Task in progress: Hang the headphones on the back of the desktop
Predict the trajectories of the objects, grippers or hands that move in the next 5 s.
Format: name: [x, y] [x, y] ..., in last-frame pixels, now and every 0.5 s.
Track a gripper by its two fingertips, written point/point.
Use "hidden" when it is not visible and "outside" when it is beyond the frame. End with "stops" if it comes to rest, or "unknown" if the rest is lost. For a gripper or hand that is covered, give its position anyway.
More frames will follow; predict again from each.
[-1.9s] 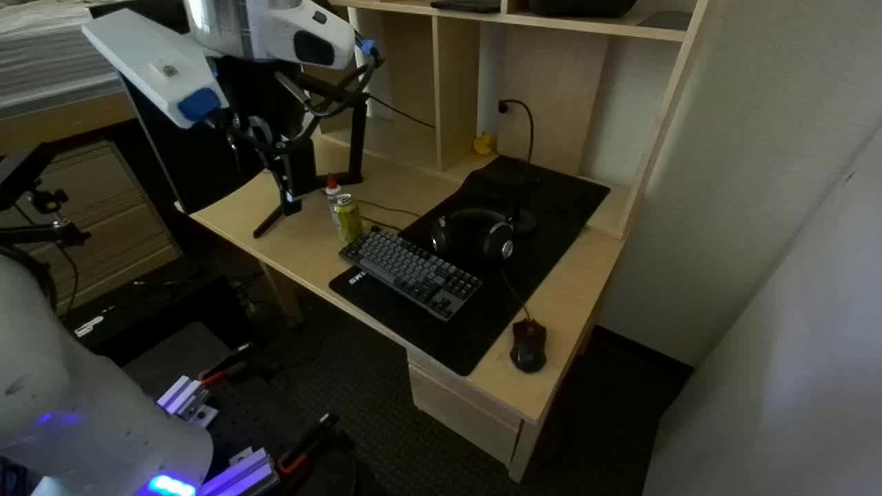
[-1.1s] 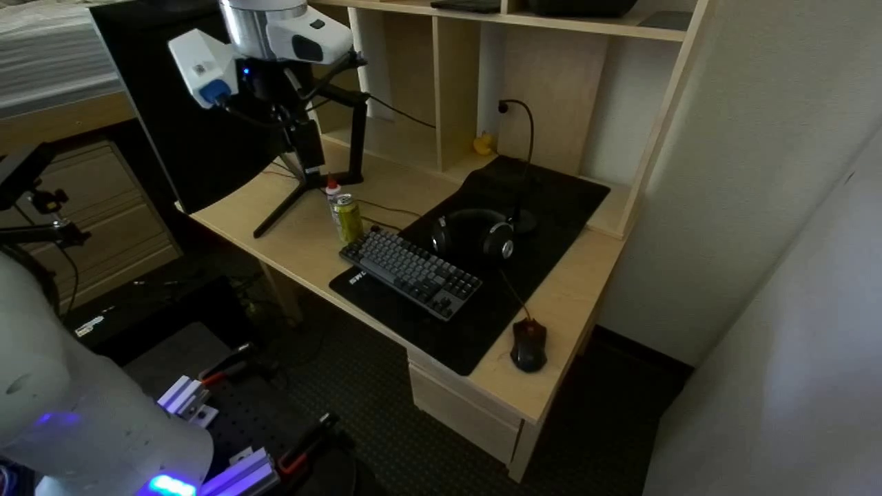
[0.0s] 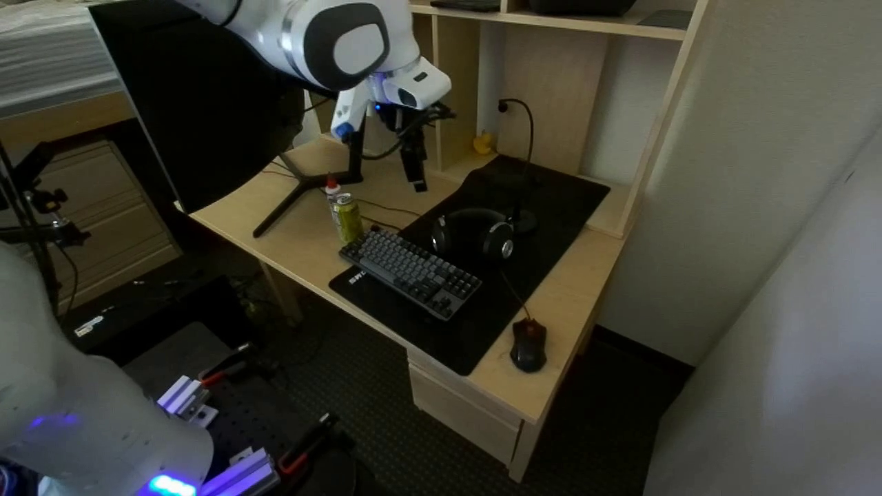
black and silver headphones: [473, 234] [473, 234] [473, 234] [473, 234] [473, 234] [473, 234] [473, 234] [472, 236] [472, 237] [473, 235] [473, 206]
gripper: [424, 189]/[422, 160] [467, 186]/[471, 157] [464, 198]/[476, 173] [467, 199]/[479, 175] [475, 216]/[486, 194] [480, 217]/[492, 197] [481, 228]/[491, 209] [482, 234]/[489, 220] [488, 225]/[490, 220] [488, 220]/[490, 217] [483, 183]/[484, 179]

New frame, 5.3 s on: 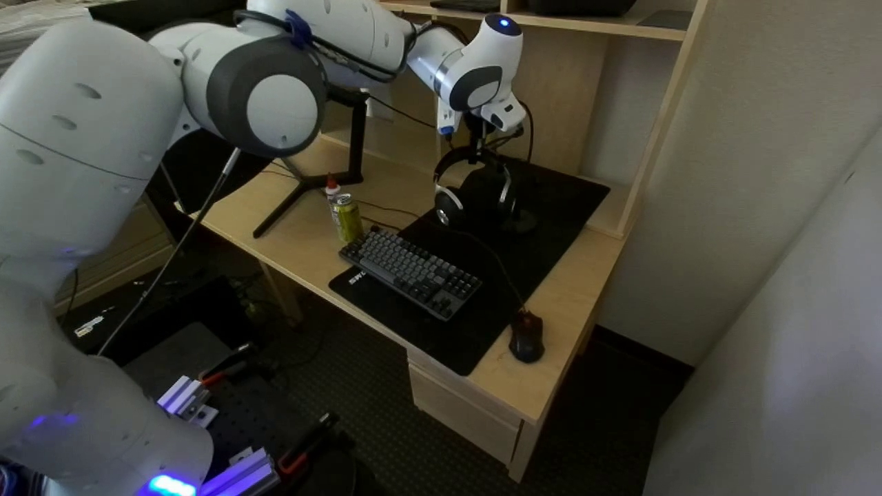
black and silver headphones: [473, 190] [461, 188] [431, 169] [411, 158] [390, 147] [369, 125] [356, 117] [336, 104] [312, 84] [297, 76] [293, 83]
gripper: [473, 164]/[473, 159] [463, 162]/[462, 157] [421, 138]/[419, 133] [400, 115]/[397, 109] [369, 114]/[366, 108] [337, 81]/[332, 74] [334, 86]/[330, 79] [290, 39]/[285, 31] [278, 27]/[273, 18] [271, 16]/[268, 8] [271, 27]/[268, 19]

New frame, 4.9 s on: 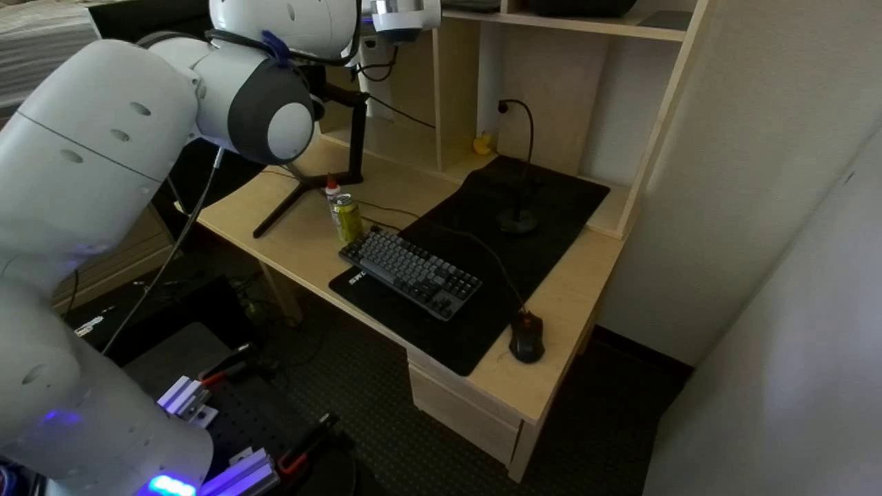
black and silver headphones: [295, 83] [284, 87] hidden hidden hidden [290, 96] [293, 98] stops
gripper: [272, 25]/[269, 17] [265, 9]/[263, 1] [267, 9]/[264, 1] [267, 6]/outside [273, 15]/[270, 8] [278, 29]/[274, 23] [287, 47]/[284, 41] [288, 51]/[284, 45] [289, 51]/[286, 45] [292, 53]/[290, 47] [302, 49]/[301, 42]

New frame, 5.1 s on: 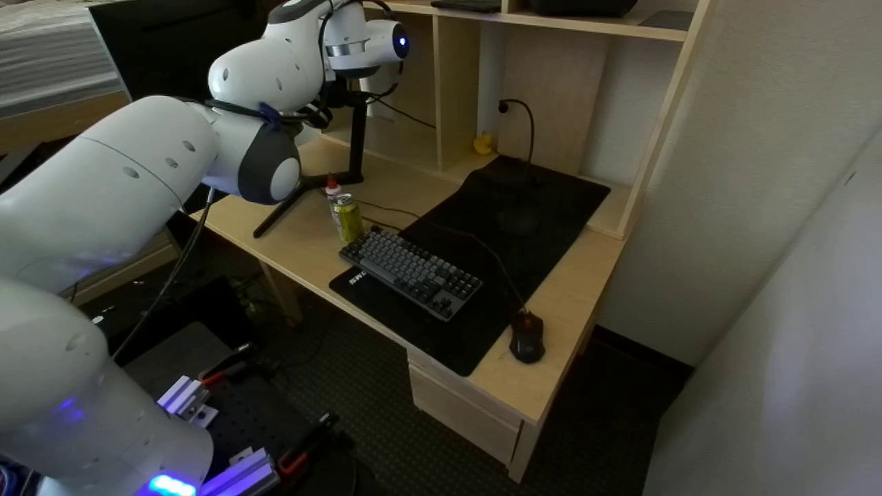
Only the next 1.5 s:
black and silver headphones: [299, 101] [308, 105] [314, 109] [323, 113]
gripper: [308, 50]/[306, 44] [317, 66]/[316, 60] [318, 75]/[318, 68] [320, 77]/[316, 53]

